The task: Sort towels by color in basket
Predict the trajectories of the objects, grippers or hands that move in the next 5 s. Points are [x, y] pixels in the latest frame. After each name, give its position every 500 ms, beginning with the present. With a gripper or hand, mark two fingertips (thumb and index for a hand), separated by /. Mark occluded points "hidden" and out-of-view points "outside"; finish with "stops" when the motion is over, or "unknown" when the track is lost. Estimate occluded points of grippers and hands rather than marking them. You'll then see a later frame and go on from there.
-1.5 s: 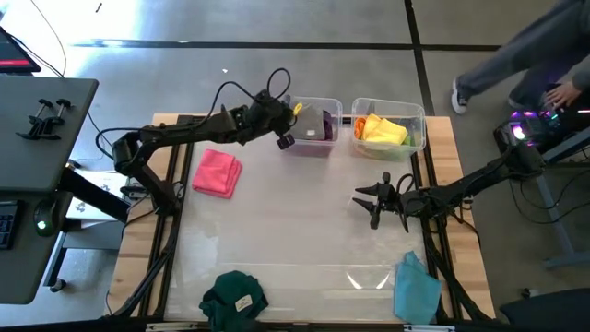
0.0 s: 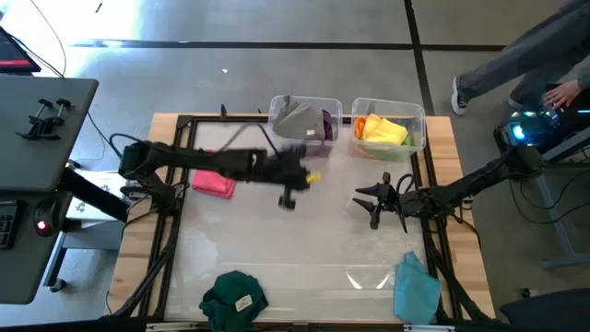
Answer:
dark green towel: [233, 300] [233, 300] [233, 300] [233, 301] [229, 305] [235, 281] [248, 241] [249, 231] [243, 247] [241, 256] [238, 262]
hand on the right: [546, 93]/[545, 102] [545, 93]/[544, 102] [545, 93]/[544, 102] [543, 93]/[542, 102] [542, 75]/[546, 83] [545, 51]/[551, 58] [535, 77]/[539, 86] [525, 129]/[529, 138] outside outside outside
hand on the left: outside outside outside outside outside outside [475, 49]/[470, 53] [470, 115]/[463, 120] outside outside outside
robot's left gripper: [313, 178]/[313, 178] [278, 236]/[278, 236] [260, 263]/[260, 263] [247, 272]/[248, 280] [240, 278]/[239, 288] [241, 268]/[241, 268] [255, 196]/[255, 196] [255, 208]/[255, 208] [248, 220]/[248, 228] [249, 222]/[250, 237] [246, 236]/[246, 250]

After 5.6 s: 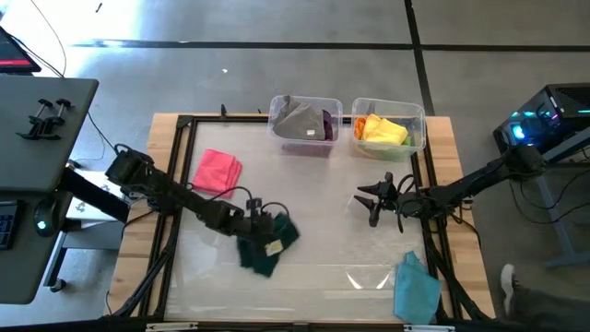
dark green towel: [266, 243] [296, 156] [310, 109] [307, 112] [304, 121] stops
hand on the left: outside outside outside [267, 327]/[273, 314] [274, 330]/[276, 321] [265, 320]/[276, 301] [269, 320]/[277, 300] outside outside outside outside
robot's left gripper: [271, 228]/[271, 229] [312, 158]/[312, 158] [304, 87]/[304, 88] [307, 111]/[307, 113] [310, 100]/[313, 108] [306, 101]/[309, 107] [307, 111]/[310, 118] [302, 130]/[304, 138] [297, 198]/[299, 206] [302, 190]/[304, 198] [299, 199]/[301, 206]

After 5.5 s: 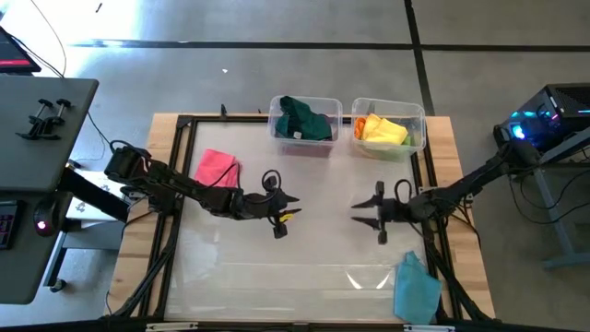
light blue towel: [416, 291] [416, 291] [416, 291] [416, 291] [416, 291] [416, 291] [416, 291] [416, 291] [413, 289] [409, 285] [384, 266]
robot's right gripper: [352, 217]/[351, 207] [350, 227]/[349, 216] [361, 232]/[359, 219] [376, 245]/[373, 229] [385, 252]/[382, 238] [397, 274]/[398, 261] [405, 282]/[411, 272] [407, 280]/[416, 271] [406, 275]/[414, 264] [403, 271]/[406, 265] [375, 252]/[376, 251]

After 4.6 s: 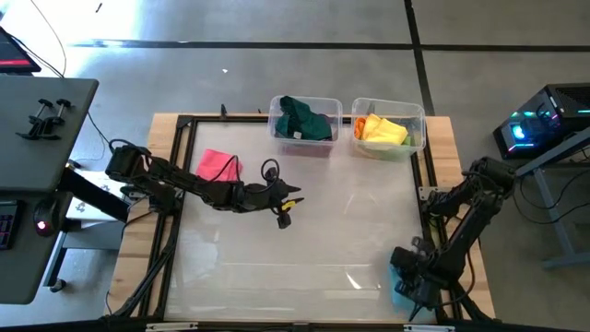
light blue towel: [408, 284] [379, 262] [362, 241] [352, 231] [342, 227] [344, 196] [368, 153] [381, 122] stops
robot's left gripper: [301, 190]/[304, 198] [301, 193]/[304, 201] [301, 193]/[304, 201] [301, 194]/[304, 202] [304, 201]/[307, 208] stops
robot's right gripper: [398, 266]/[399, 262] [372, 250]/[373, 249] [360, 222]/[360, 221] [355, 211]/[355, 211] [341, 219]/[341, 219] [344, 201]/[344, 200] [372, 152]/[373, 151] [395, 107]/[396, 107] [386, 104]/[387, 103] [382, 114]/[383, 113] [390, 118]/[394, 116]

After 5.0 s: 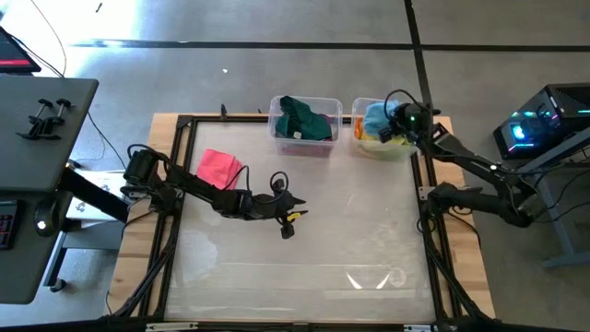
robot's left gripper: [306, 203]/[308, 211] [306, 201]/[308, 209] [308, 199]/[309, 207] [308, 200]/[309, 207] [307, 200]/[309, 207] [307, 200]/[309, 208] [307, 205]/[309, 213] [308, 204]/[310, 212] [307, 204]/[308, 213] [294, 203]/[295, 212] [281, 203]/[282, 212]
robot's right gripper: [390, 118]/[394, 116] [391, 123]/[400, 119] [394, 110]/[403, 106] [383, 128]/[389, 124] [387, 124]/[393, 120] [376, 130]/[383, 122] [353, 179]/[354, 169] [354, 203]/[353, 192] [354, 211]/[354, 200] [348, 219]/[347, 208] [344, 222]/[343, 210]

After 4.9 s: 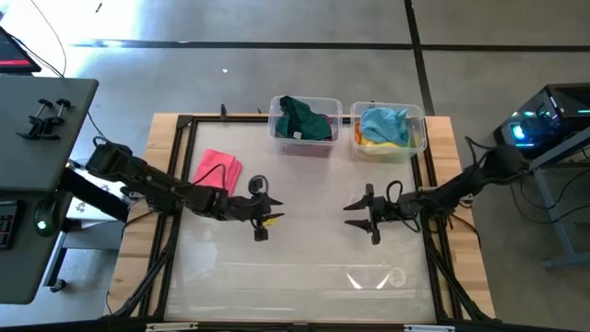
pink towel: [217, 173] [217, 173] [217, 173] [217, 173] [217, 173] [217, 173] [217, 173] [218, 172] [224, 170] [231, 168] [235, 168]
robot's left gripper: [284, 205]/[285, 213] [262, 200]/[263, 207] [240, 194]/[244, 200] [235, 186]/[239, 192] [222, 177]/[231, 183] [214, 169]/[229, 176] [209, 164]/[225, 169] [208, 168]/[223, 171] [217, 171]/[232, 174] [225, 170]/[238, 175] [230, 171]/[238, 174]

